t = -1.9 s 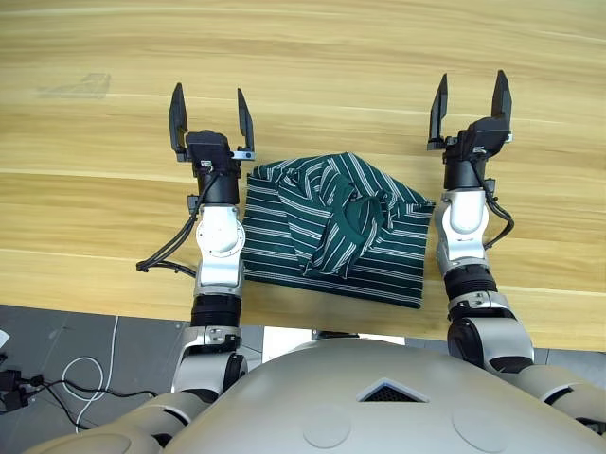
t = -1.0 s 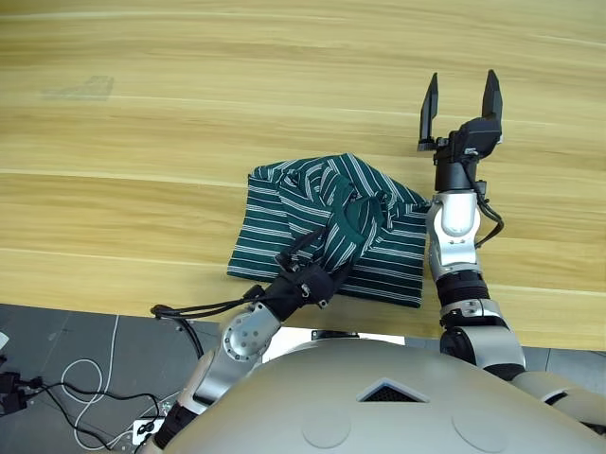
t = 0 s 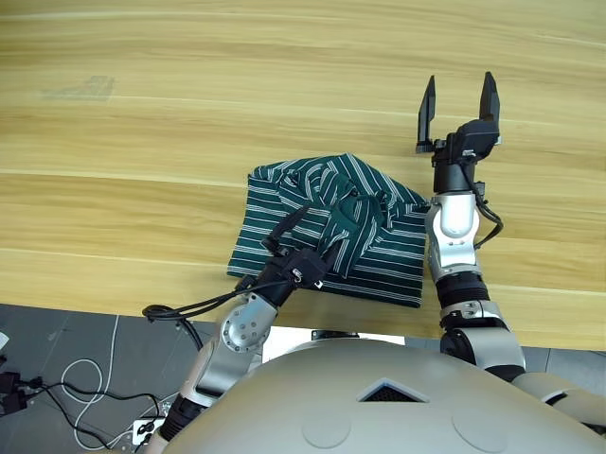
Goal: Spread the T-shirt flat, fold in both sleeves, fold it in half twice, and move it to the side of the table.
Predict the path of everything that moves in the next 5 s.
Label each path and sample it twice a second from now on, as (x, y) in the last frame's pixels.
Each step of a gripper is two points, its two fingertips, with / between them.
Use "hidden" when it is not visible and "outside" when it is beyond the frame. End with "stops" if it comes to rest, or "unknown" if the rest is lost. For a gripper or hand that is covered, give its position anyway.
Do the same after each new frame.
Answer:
green striped T-shirt: (331, 230) (331, 230) (331, 230) (331, 228) (330, 224) (329, 223) (329, 223) (329, 223) (335, 212) (341, 187) (341, 14)
left gripper: (308, 205)/(345, 237) (317, 217)/(331, 231) (320, 219)/(326, 225) (297, 184)/(304, 188) (280, 162)/(287, 166) (282, 158)/(289, 163) (283, 157)/(290, 162) (274, 155)/(280, 159) (258, 141)/(263, 146) (241, 101)/(244, 109) outside
right gripper: (433, 76)/(489, 72) (433, 76)/(489, 72) (432, 76)/(488, 72) (392, 165)/(434, 126) (369, 227)/(396, 188) (351, 243)/(376, 210) (353, 240)/(368, 221) (362, 223)/(367, 219) (434, 151)/(439, 145) (456, 99)/(464, 85) outside

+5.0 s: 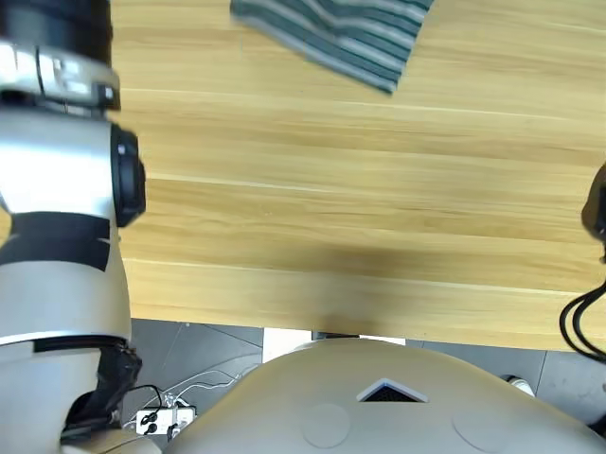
green striped T-shirt: (341, 14) (360, 49) (334, 118) (341, 156) (339, 158) (339, 158) (340, 158) (345, 160) (349, 162) (345, 170) (338, 178)
left gripper: outside (298, 85)/(301, 91) (277, 188)/(279, 193) (281, 221)/(282, 238) (240, 119)/(279, 175) (315, 155)/(327, 210) (327, 170)/(334, 221) (320, 171)/(331, 223) (314, 172)/(328, 224) (275, 146)/(313, 213) (156, 103)/(239, 161)
right gripper: outside (437, 21)/(443, 11) (419, 183)/(421, 172) (399, 267)/(403, 237) (407, 195)/(421, 151) (407, 25)/(458, 0) (401, 102)/(419, 61) (412, 86)/(436, 46) (422, 70)/(453, 31) (461, 118)/(483, 91) (478, 190)/(495, 179)

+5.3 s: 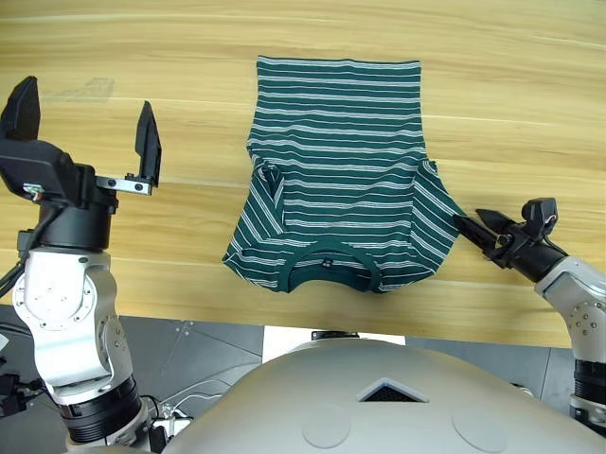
left gripper: (33, 77)/(147, 101) (61, 91)/(166, 119) (93, 103)/(190, 135) (127, 116)/(215, 152) (160, 128)/(240, 168) (174, 130)/(251, 174) (162, 131)/(233, 180) (166, 162)/(208, 214) (216, 213)/(220, 256) (230, 213)/(231, 251) (242, 230)/(244, 251)
right gripper: (453, 217)/(475, 210) (449, 221)/(463, 214) (437, 218)/(448, 212) (422, 215)/(431, 209) (408, 211)/(415, 206) (388, 227)/(396, 217) (415, 200)/(433, 181) (464, 189)/(481, 168) (435, 269)/(434, 249) (423, 267)/(421, 247) (417, 264)/(415, 253)

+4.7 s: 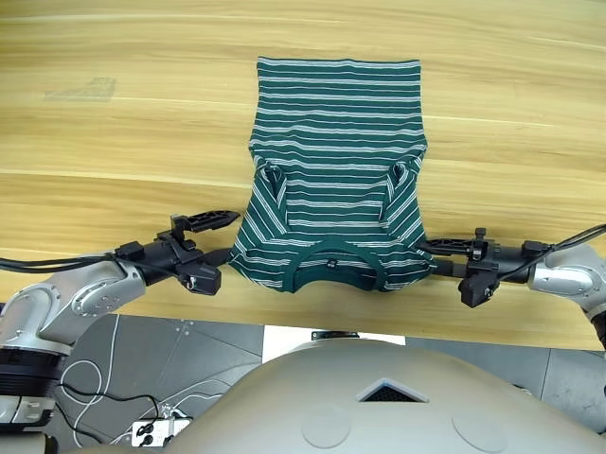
green striped T-shirt: (335, 177) (334, 178) (328, 182) (322, 194) (323, 227) (325, 223) (325, 194) (327, 188) (337, 178) (388, 151) (432, 132)
left gripper: (240, 215)/(241, 250) (243, 239)/(245, 255) (241, 262)/(242, 269) (216, 250)/(216, 255) (190, 254)/(189, 262) (199, 216)/(199, 224) (224, 149)/(224, 157) (239, 133)/(247, 149) (216, 61)/(254, 90) (162, 23)/(224, 55) (135, 5)/(210, 41)
right gripper: (419, 266)/(416, 245) (415, 260)/(413, 253) (406, 247)/(404, 240) (425, 247)/(424, 241) (447, 276)/(447, 268) (438, 225)/(437, 217) (416, 137)/(416, 128) (411, 130)/(419, 114) (428, 76)/(454, 54) (455, 104)/(480, 73) (491, 131)/(515, 99)

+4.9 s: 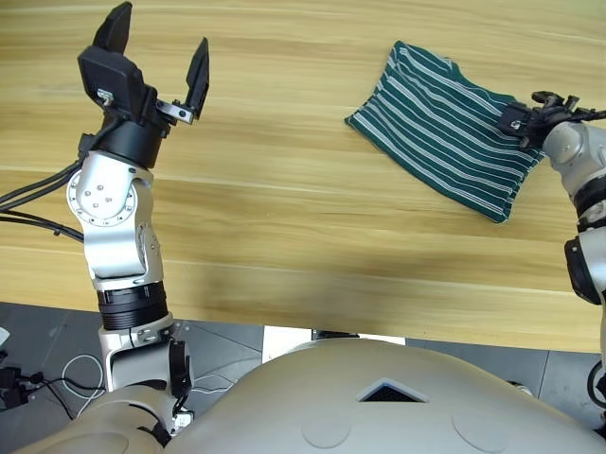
green striped T-shirt: (443, 129) (389, 146) (372, 155) (376, 156) (409, 151) (418, 162) (395, 187) (378, 207) stops
left gripper: (130, 3)/(205, 38) (158, 16)/(228, 53) (175, 28)/(242, 65) (185, 30)/(252, 68) (198, 28)/(264, 66) (206, 59)/(267, 98) (211, 111)/(263, 152) (248, 195)/(276, 236) (303, 255)/(305, 288) (316, 255)/(315, 287) (336, 252)/(338, 284)
right gripper: (506, 128)/(532, 96) (434, 147)/(447, 113) (405, 147)/(414, 113) (378, 116)/(388, 83) (411, 107)/(429, 75) (456, 89)/(487, 61) (474, 51)/(519, 27) (475, 92)/(506, 49) (475, 215)/(473, 196) (457, 257)/(454, 240) (450, 256)/(446, 238)

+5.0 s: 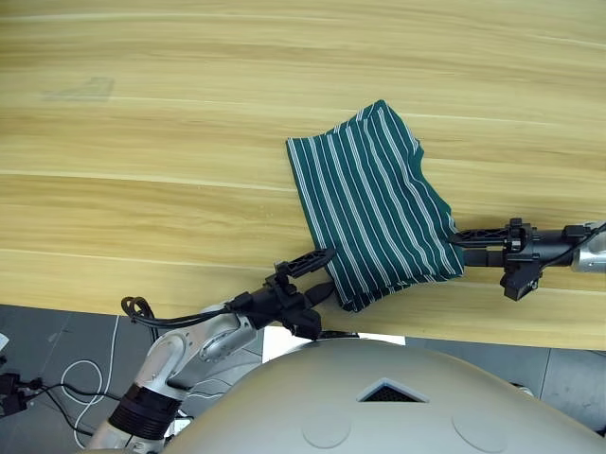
green striped T-shirt: (378, 207) (377, 207) (376, 207) (371, 206) (353, 207) (339, 208) (338, 208) (337, 207) (333, 205) (328, 202) (325, 201)
left gripper: (336, 252)/(338, 284) (335, 259)/(337, 279) (336, 266)/(337, 275) (335, 265)/(335, 271) (298, 253)/(298, 258) (270, 240)/(270, 244) (278, 222)/(278, 228) (285, 205)/(285, 211) (241, 171)/(259, 175) (185, 134)/(225, 133) (147, 109)/(201, 105)
right gripper: (450, 256)/(446, 238) (446, 255)/(442, 243) (441, 253)/(438, 246) (433, 249)/(431, 244) (423, 251)/(422, 245) (413, 246)/(413, 239) (402, 211)/(402, 203) (391, 176)/(391, 168) (375, 175)/(378, 162) (358, 183)/(364, 164) (329, 199)/(333, 182)

